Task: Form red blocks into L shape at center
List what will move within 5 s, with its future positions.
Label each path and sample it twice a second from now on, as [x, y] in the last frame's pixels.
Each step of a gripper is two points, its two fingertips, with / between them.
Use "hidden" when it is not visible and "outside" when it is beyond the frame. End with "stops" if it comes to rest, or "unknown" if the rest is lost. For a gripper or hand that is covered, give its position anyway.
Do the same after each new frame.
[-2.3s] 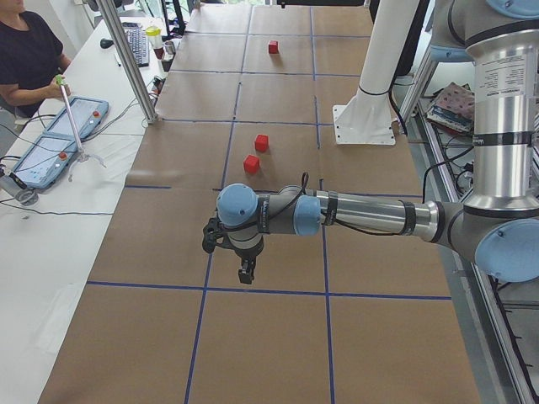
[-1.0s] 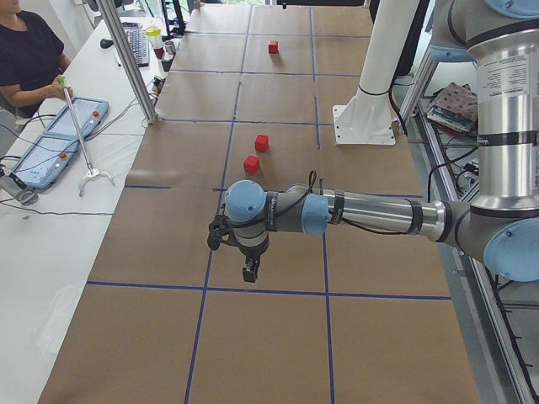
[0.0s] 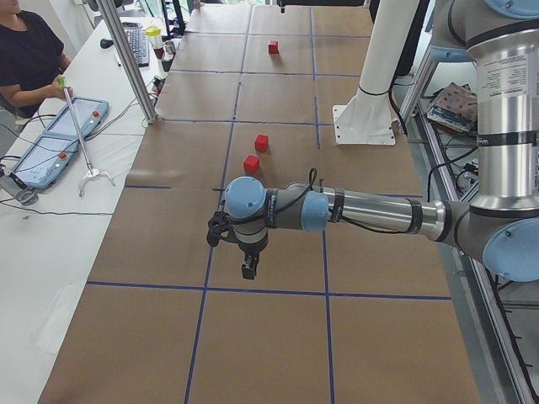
red cube: [273, 47] [273, 47] [273, 47] [273, 47] [273, 47] [273, 47] [271, 46] [273, 61] [278, 85] [282, 109] [281, 112]
robot's right gripper: [284, 16]/[282, 10] [281, 28]/[279, 22] [272, 40]/[273, 33] [271, 47]/[274, 40] [273, 49]/[276, 41] [274, 52]/[276, 45] [271, 51]/[272, 47] [272, 66]/[272, 62] [281, 95]/[282, 91] [282, 115]/[283, 110] [279, 123]/[281, 117]

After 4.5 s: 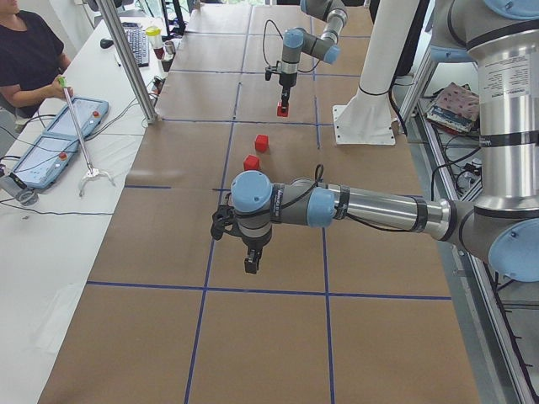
robot's left gripper: [255, 268]/[262, 239] [255, 267]/[262, 239] [255, 266]/[262, 237] [255, 266]/[262, 237] [255, 266]/[262, 237] [250, 255]/[257, 227] [244, 211]/[250, 186] [249, 158]/[255, 138] [259, 145]/[264, 129] [260, 146]/[264, 132] [257, 147]/[261, 135]
robot's right gripper: [282, 115]/[283, 110] [279, 123]/[281, 117] [279, 123]/[281, 117] [279, 123]/[280, 117] [278, 123]/[280, 115] [277, 109]/[279, 100] [271, 80]/[274, 73] [265, 61]/[268, 54] stops

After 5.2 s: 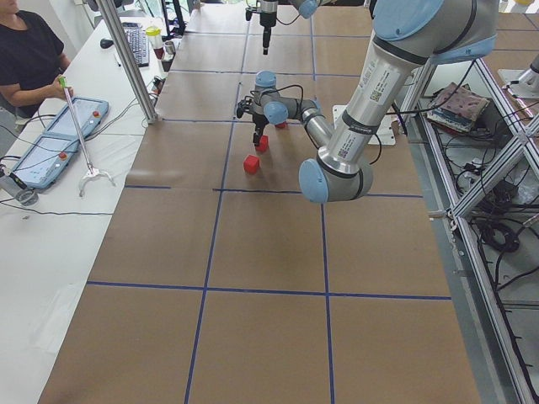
red cube: [261, 143] [262, 132] [263, 120] [266, 117] [268, 117] [268, 118] [269, 119] [269, 120] [269, 120] [269, 120] hidden
robot's left gripper: [256, 146]/[260, 136] [256, 137]/[258, 129] [257, 122]/[258, 114] [263, 120]/[264, 113] [264, 122]/[265, 115] [264, 122]/[265, 115] [264, 124]/[265, 117] [265, 123]/[266, 110] [258, 117]/[259, 103] [243, 142]/[247, 127] [233, 156]/[240, 141]

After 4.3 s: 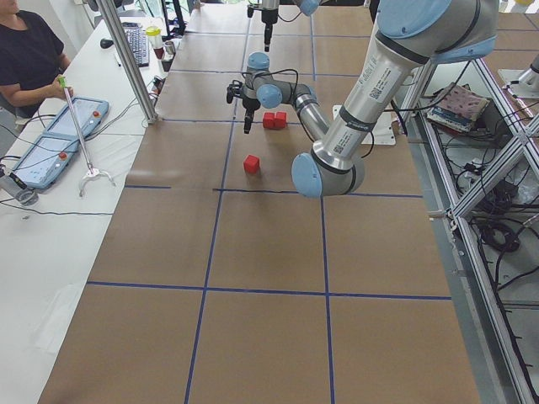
red cube: [251, 164] [251, 164] [251, 164] [251, 164] [251, 164] [251, 162] [252, 160] [255, 154] [264, 139] [269, 129] [265, 128]
robot's left gripper: [247, 133]/[249, 119] [236, 153]/[242, 137] [236, 160]/[243, 145] [245, 162]/[251, 147] [245, 166]/[252, 151] [246, 169]/[252, 155] [247, 170]/[251, 160] [248, 159]/[249, 150] [268, 140]/[261, 133] [276, 135]/[266, 131] [269, 131]/[258, 128]

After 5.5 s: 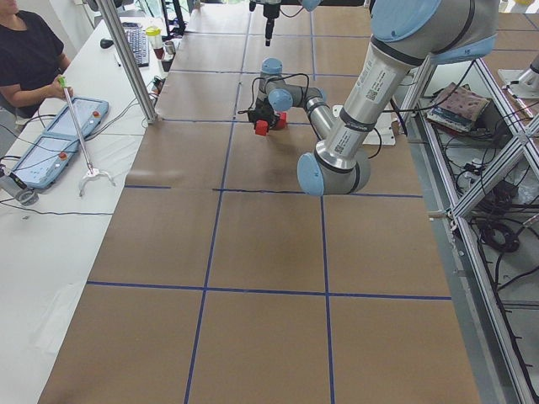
robot's left gripper: [268, 130]/[256, 128] [269, 131]/[258, 129] [269, 130]/[258, 128] [273, 130]/[262, 129] [273, 131]/[262, 129] [276, 129]/[258, 126] [273, 123]/[255, 120] [263, 125]/[245, 119] [255, 156]/[241, 142] [243, 205]/[239, 184] [223, 269]/[231, 241]
robot's right gripper: [269, 49]/[271, 42] [269, 49]/[271, 42] [269, 48]/[271, 41] [269, 48]/[271, 41] [269, 48]/[271, 41] [269, 48]/[271, 41] [269, 48]/[271, 41] [266, 44]/[268, 37] [259, 35]/[261, 28] [256, 17]/[255, 10] [263, 7]/[263, 1]

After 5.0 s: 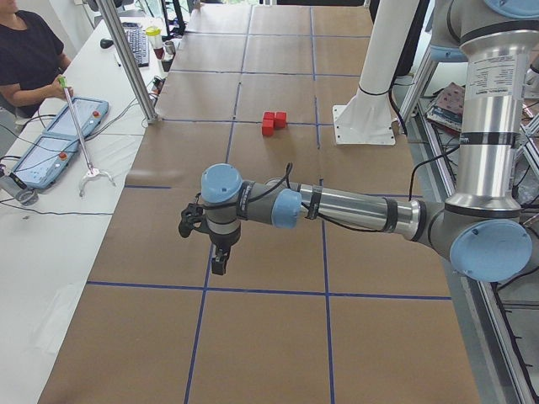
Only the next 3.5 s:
robot's left gripper: [223, 269]/[231, 241] [226, 293]/[234, 262] [231, 297]/[237, 266] [234, 295]/[237, 264] [230, 290]/[235, 260] [231, 285]/[237, 255] [237, 285]/[242, 256] [246, 290]/[249, 260]
robot's right gripper: [263, 7]/[263, 1] [271, 2]/outside [275, 6]/outside [279, 9]/[279, 3] stops

